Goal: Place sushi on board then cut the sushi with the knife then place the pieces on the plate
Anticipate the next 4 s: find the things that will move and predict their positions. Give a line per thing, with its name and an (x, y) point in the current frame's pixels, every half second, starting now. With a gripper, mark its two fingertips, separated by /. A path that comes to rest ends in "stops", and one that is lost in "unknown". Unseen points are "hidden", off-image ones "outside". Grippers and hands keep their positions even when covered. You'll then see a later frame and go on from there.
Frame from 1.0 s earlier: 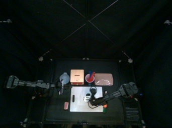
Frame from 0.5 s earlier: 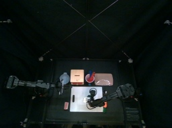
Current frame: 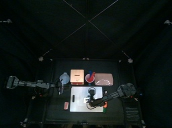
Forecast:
left gripper: (72, 88)/(72, 87) (72, 87)/(72, 86) (72, 86)/(72, 85) (72, 85)/(72, 84) (71, 84)/(71, 83) stops
right gripper: (87, 101)/(91, 100) (87, 96)/(91, 95) (90, 87)/(92, 85) (93, 77)/(93, 75) (93, 71)/(90, 69) (91, 72)/(88, 69) (91, 74)/(88, 72) (91, 74)/(89, 73) (91, 74)/(89, 73)

